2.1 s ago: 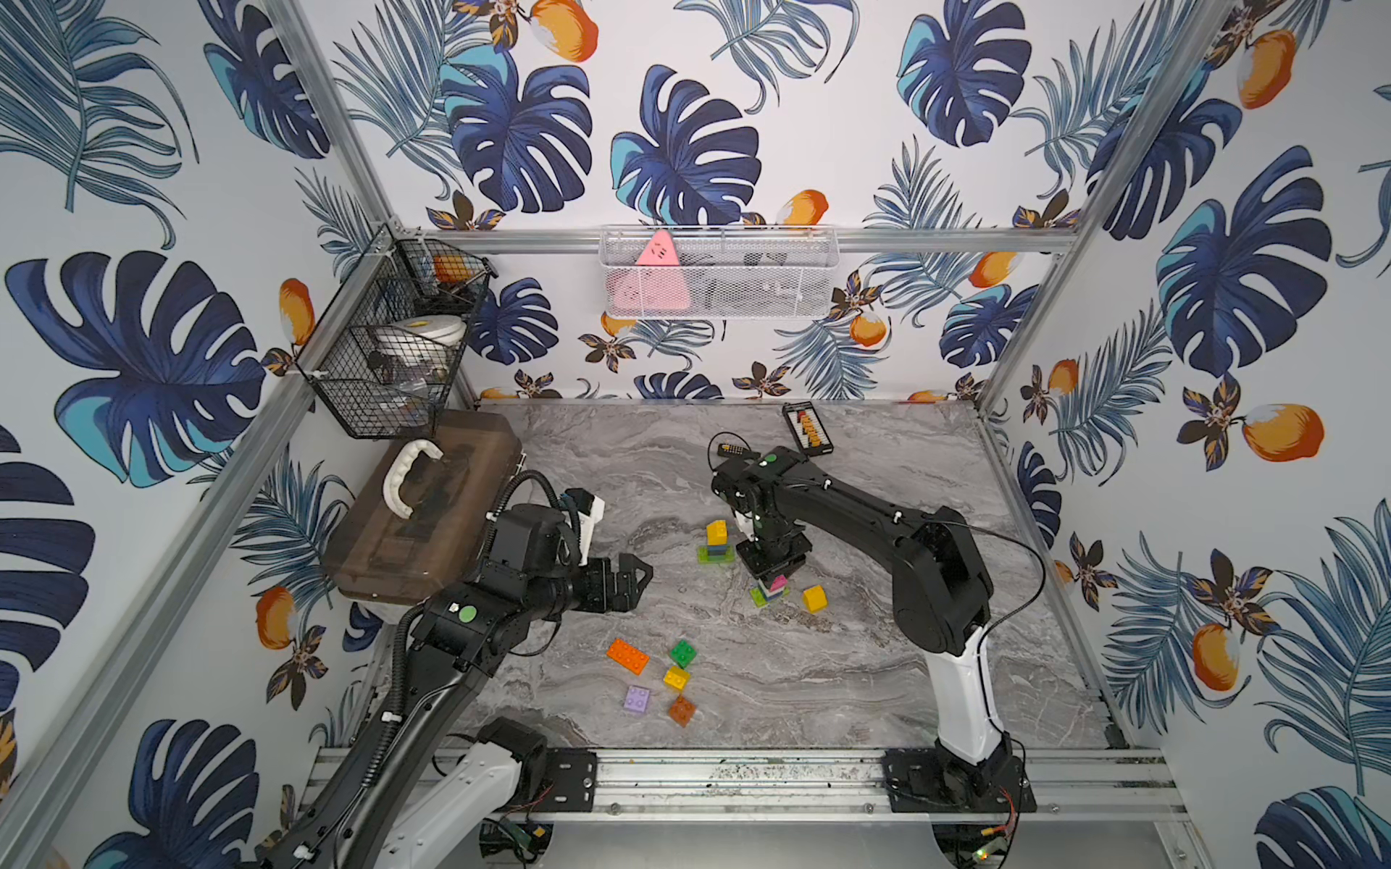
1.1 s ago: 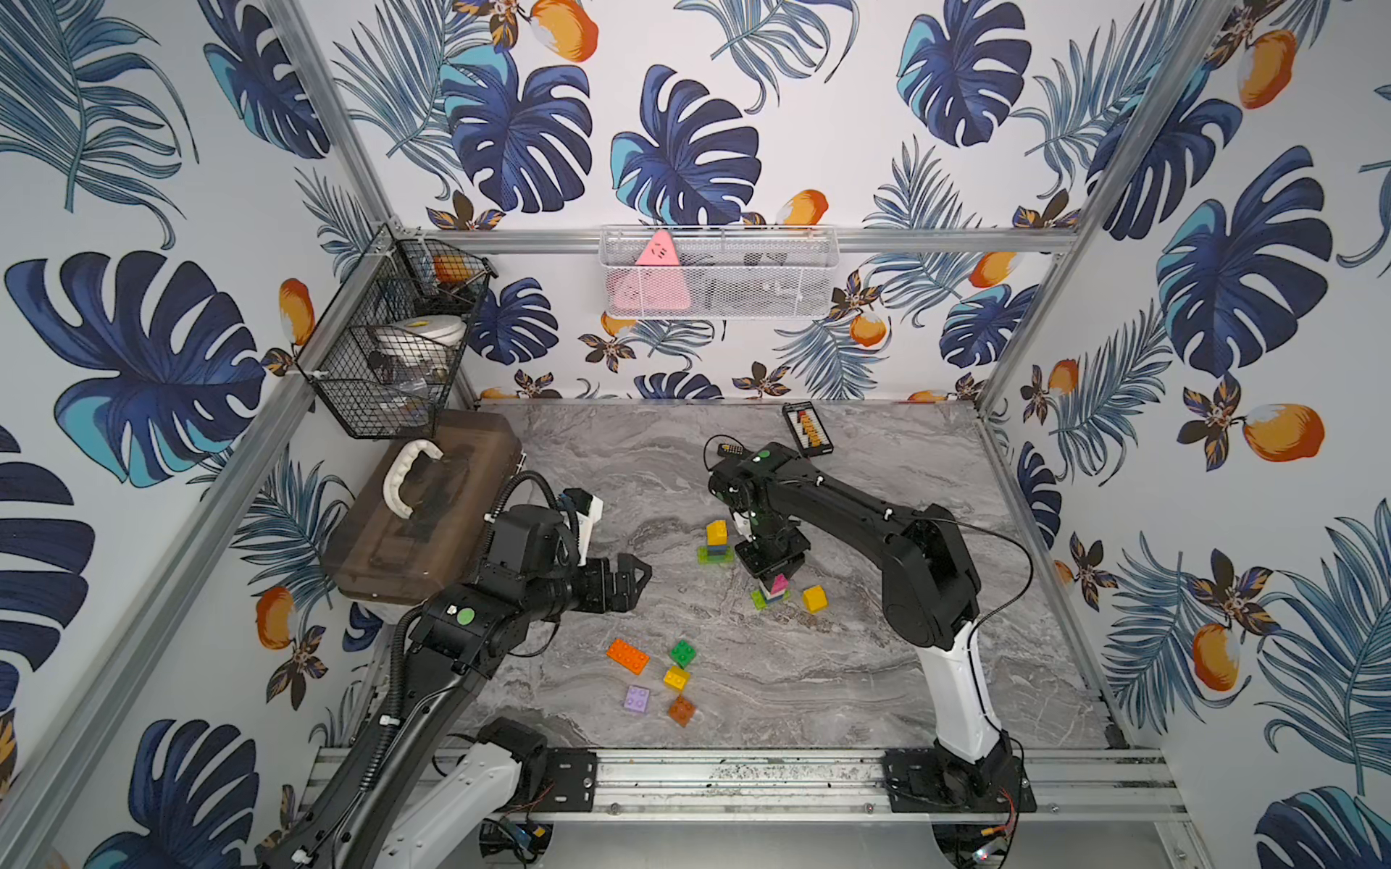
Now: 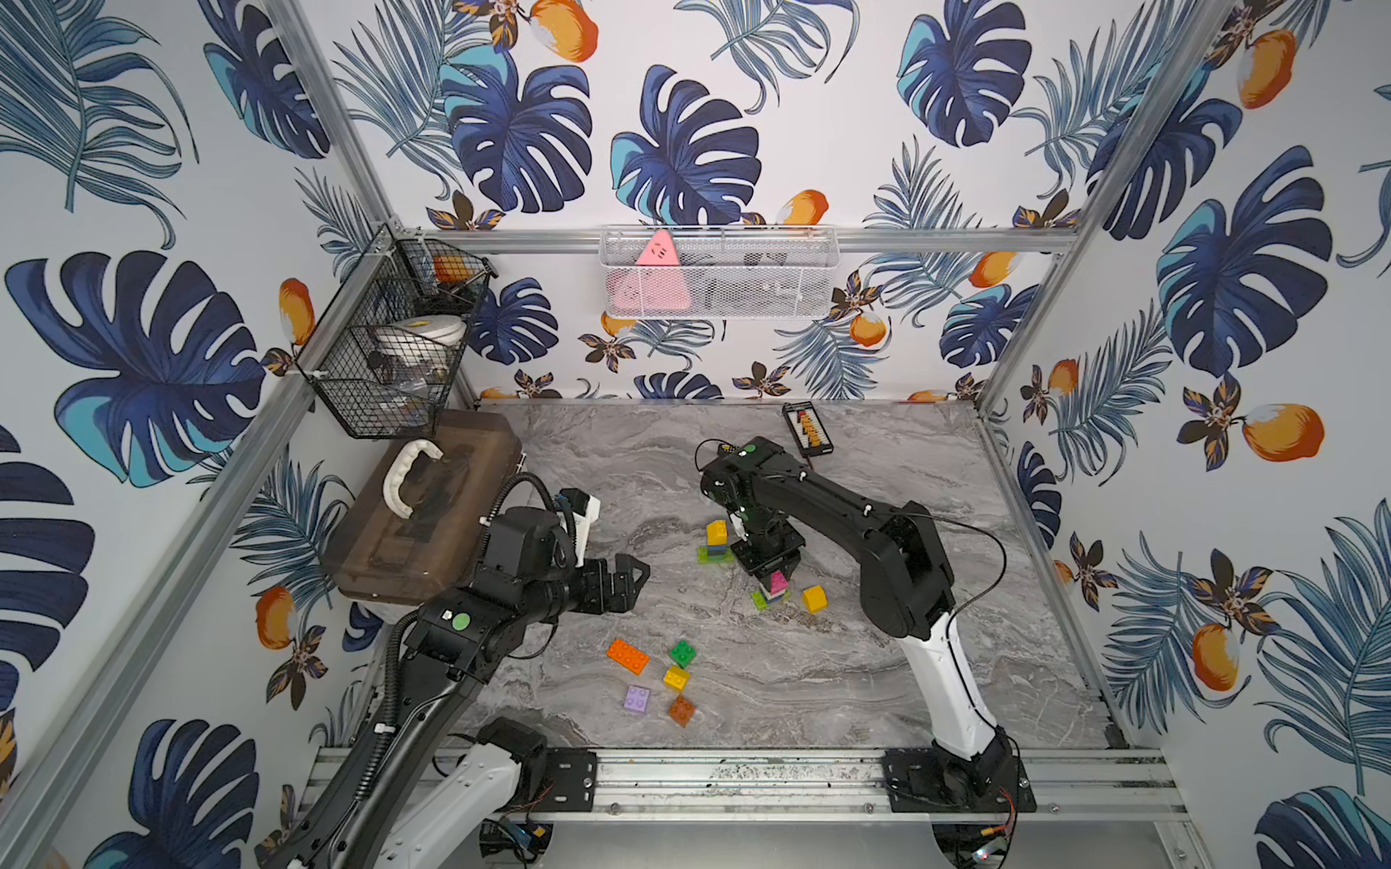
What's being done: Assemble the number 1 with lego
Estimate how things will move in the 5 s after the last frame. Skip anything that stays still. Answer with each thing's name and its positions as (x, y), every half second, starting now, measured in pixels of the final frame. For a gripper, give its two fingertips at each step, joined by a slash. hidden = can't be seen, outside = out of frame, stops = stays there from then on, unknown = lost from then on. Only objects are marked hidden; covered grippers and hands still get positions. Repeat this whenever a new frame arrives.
robot's right gripper: (767, 589)/(783, 580) (763, 580)/(779, 571) (782, 596)/(800, 589) (781, 675)/(801, 670) (774, 676)/(797, 671) (780, 674)/(811, 671) (772, 676)/(801, 673) (772, 676)/(798, 672) (774, 674)/(796, 670) (777, 673)/(794, 671) (774, 627)/(791, 622)

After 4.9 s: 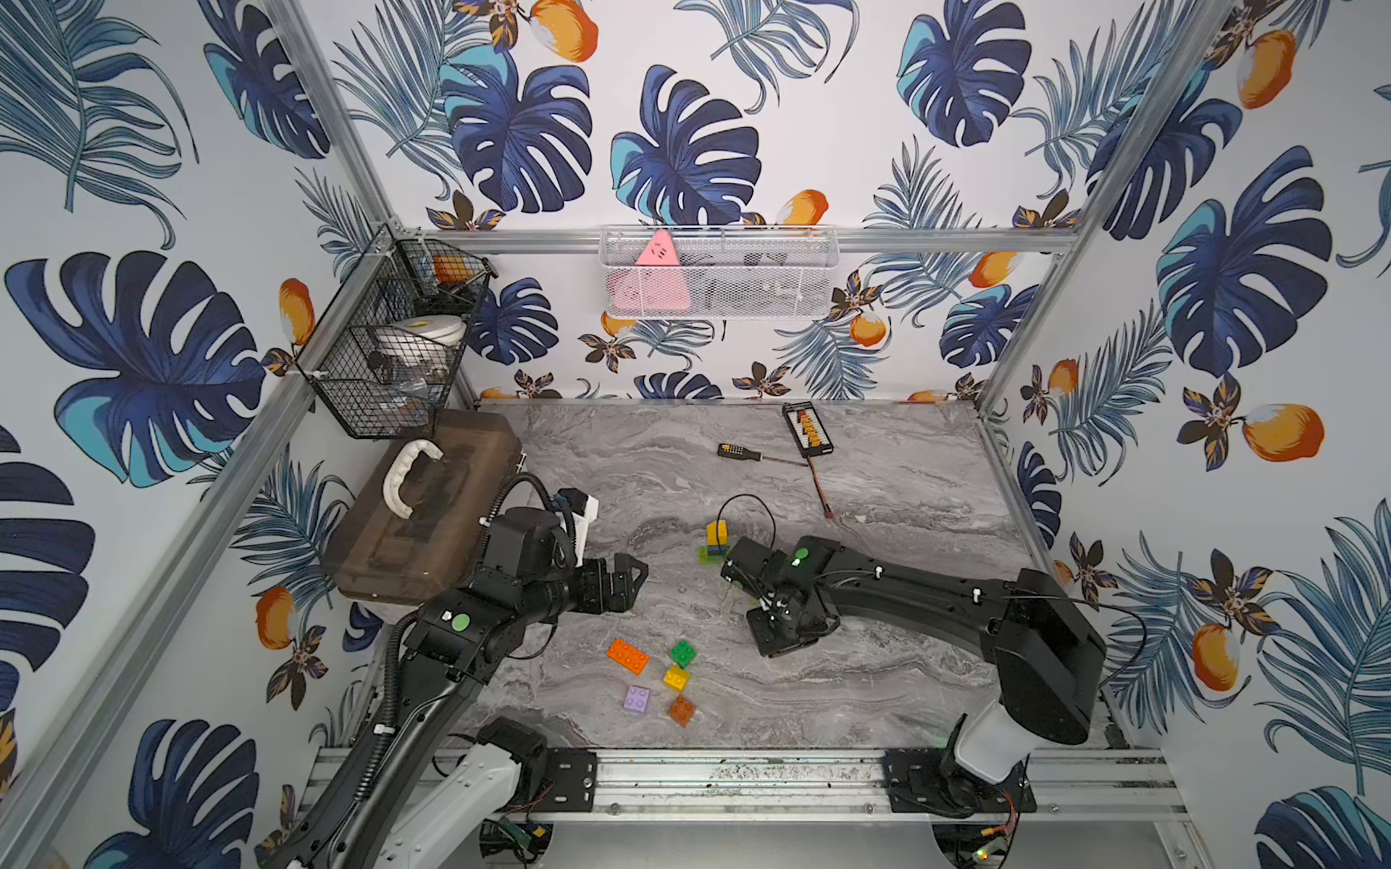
robot's right gripper: (770, 647)/(787, 641) (770, 568)/(787, 563) (765, 573)/(780, 567) (766, 574)/(781, 567) (764, 575)/(779, 568) (762, 579)/(778, 572) (761, 579)/(776, 572) (760, 580)/(775, 573) (761, 582)/(777, 576) (755, 579)/(781, 575) (760, 552)/(800, 549)

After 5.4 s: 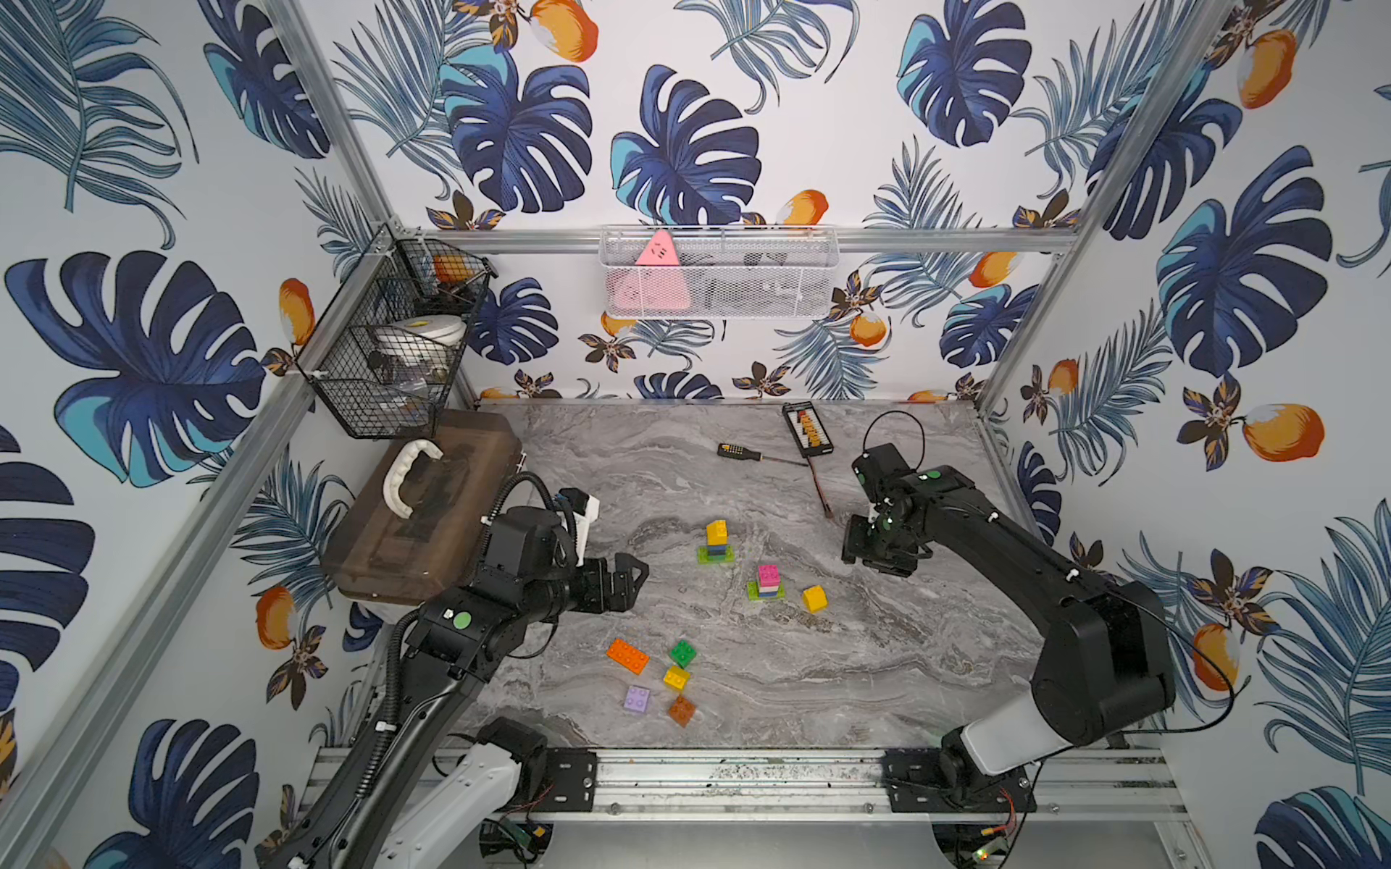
yellow lego brick: (815, 597) (815, 597) (815, 597) (815, 597) (815, 597) (815, 598) (815, 600) (835, 608) (828, 621) (826, 623) hidden
robot's right gripper: (846, 559)/(879, 568) (842, 563)/(869, 571) (844, 587)/(870, 596) (822, 610)/(849, 620) (803, 589)/(839, 594) (802, 598)/(838, 590) (804, 597)/(831, 591) (826, 599)/(844, 604) (815, 596)/(849, 616) (830, 613)/(866, 612) (832, 652)/(868, 648)

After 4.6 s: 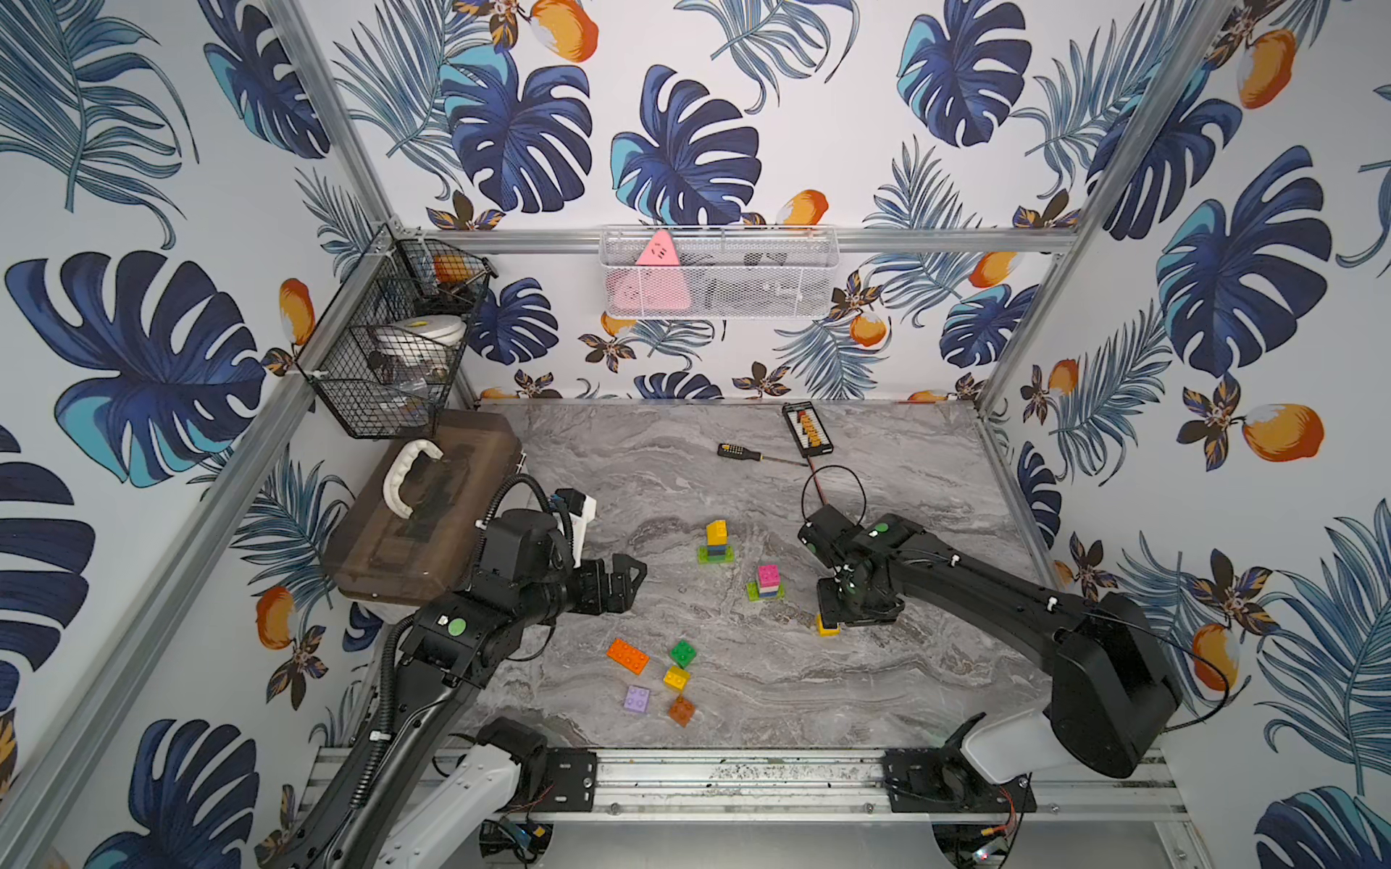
robot's right gripper: (830, 620)/(866, 617) (829, 651)/(866, 648) (820, 612)/(856, 611) (812, 595)/(846, 594) (829, 605)/(864, 610) (825, 606)/(853, 611) (828, 605)/(850, 608) (830, 599)/(847, 601) (803, 559)/(822, 561) (762, 567)/(779, 565) (759, 571)/(776, 567)

